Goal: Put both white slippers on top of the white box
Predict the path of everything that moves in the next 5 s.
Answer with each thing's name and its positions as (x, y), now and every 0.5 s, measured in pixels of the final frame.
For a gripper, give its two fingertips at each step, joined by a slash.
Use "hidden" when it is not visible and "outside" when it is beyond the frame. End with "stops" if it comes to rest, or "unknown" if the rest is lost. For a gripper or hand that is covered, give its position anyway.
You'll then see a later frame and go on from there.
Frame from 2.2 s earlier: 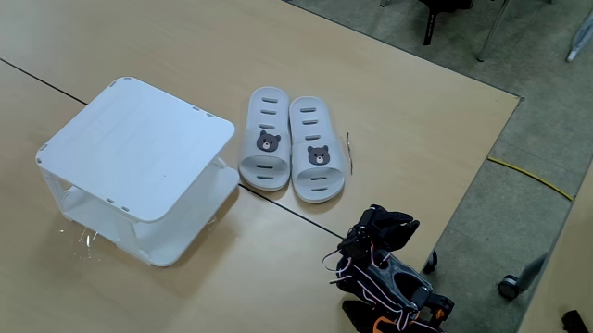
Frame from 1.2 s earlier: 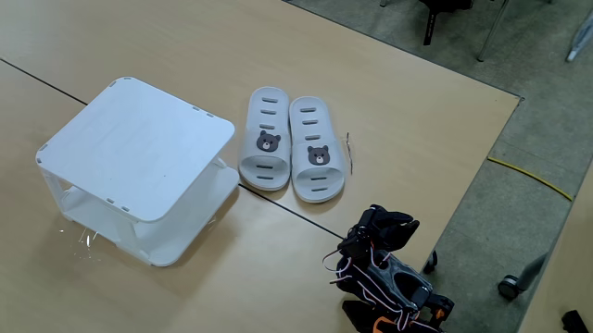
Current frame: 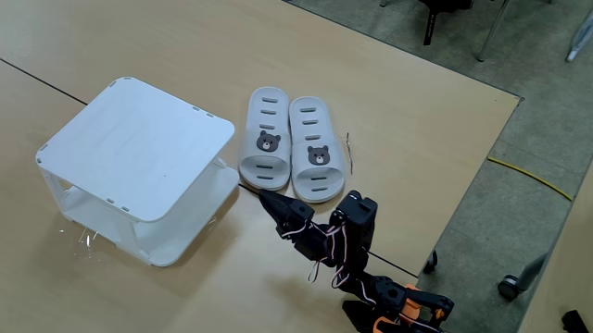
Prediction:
white slipper with bear: (266, 140) (266, 140) (266, 140) (266, 140) (266, 140) (266, 140) (266, 140) (265, 138) (268, 129) (278, 104) (291, 73)
black robot gripper: (259, 190)/(259, 196) (259, 208)/(260, 215) (267, 195)/(265, 205) (274, 183)/(270, 195) (274, 173)/(270, 187) (263, 168)/(261, 182) (261, 154)/(258, 171) (263, 137)/(261, 160) (268, 118)/(267, 142) (280, 94)/(277, 111) (295, 63)/(291, 76)

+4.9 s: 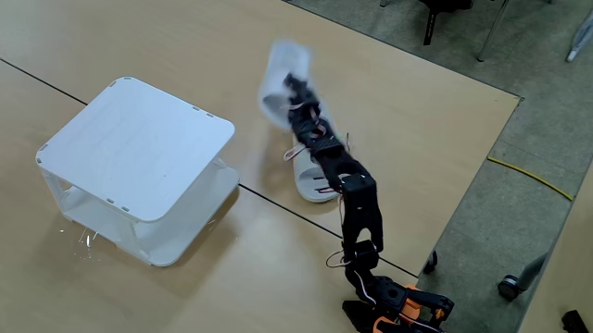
white slipper with bear: (286, 84) (301, 46) (247, 70) (150, 135) (125, 157) (101, 166) (107, 166) (109, 154) (109, 158) stops
black robot gripper: (289, 74)/(285, 86) (308, 35)/(304, 50) (257, 58)/(255, 74) (169, 124)/(173, 139) (141, 147)/(147, 160) (108, 155)/(115, 168) (113, 153)/(119, 166) (118, 145)/(125, 161) (119, 144)/(130, 169) (126, 147)/(134, 173) (156, 155)/(159, 175)

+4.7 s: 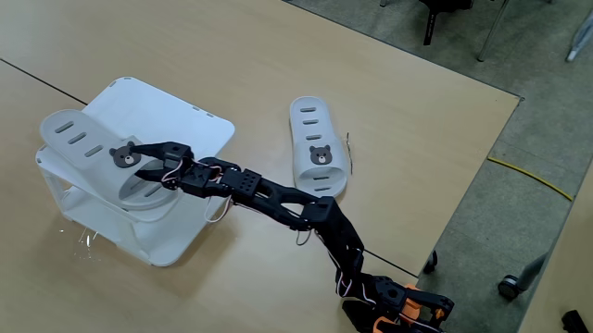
white slipper with bear: (318, 150) (318, 150) (318, 150) (318, 150) (318, 150) (318, 150) (318, 150) (317, 150) (320, 131) (324, 107) (327, 83)
black robot gripper: (130, 149)/(134, 173) (174, 159)/(176, 177) (218, 169)/(217, 181) (248, 187)/(246, 191) (291, 180)/(288, 186) (324, 175)/(321, 185) (320, 163)/(316, 177) (316, 147)/(312, 169) (320, 122)/(316, 143) (326, 95)/(322, 113) (331, 68)/(328, 83)

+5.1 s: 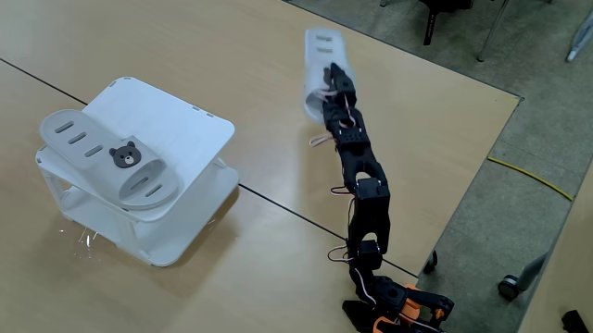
white slipper with bear: (328, 78) (333, 39) (228, 66) (175, 102) (158, 110) (154, 120) (160, 122) stops
black robot gripper: (333, 63)/(329, 77) (339, 25)/(335, 42) (238, 52)/(237, 67) (188, 84)/(196, 102) (168, 93)/(177, 111) (162, 100)/(173, 122) (163, 102)/(178, 135) (177, 112)/(183, 137) (240, 123)/(241, 139) (302, 134)/(299, 141) (365, 145)/(357, 143)

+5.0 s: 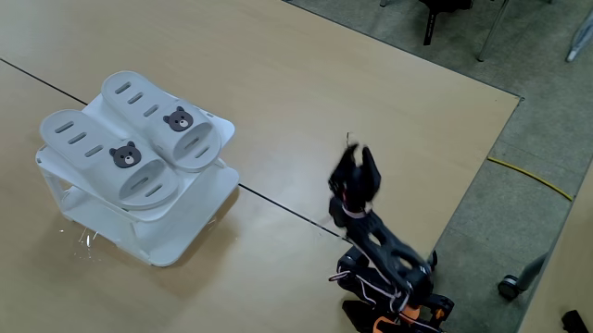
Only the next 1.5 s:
black robot gripper: (365, 145)/(357, 143) (397, 197)/(390, 193) (405, 209)/(398, 204) (414, 220)/(407, 216)

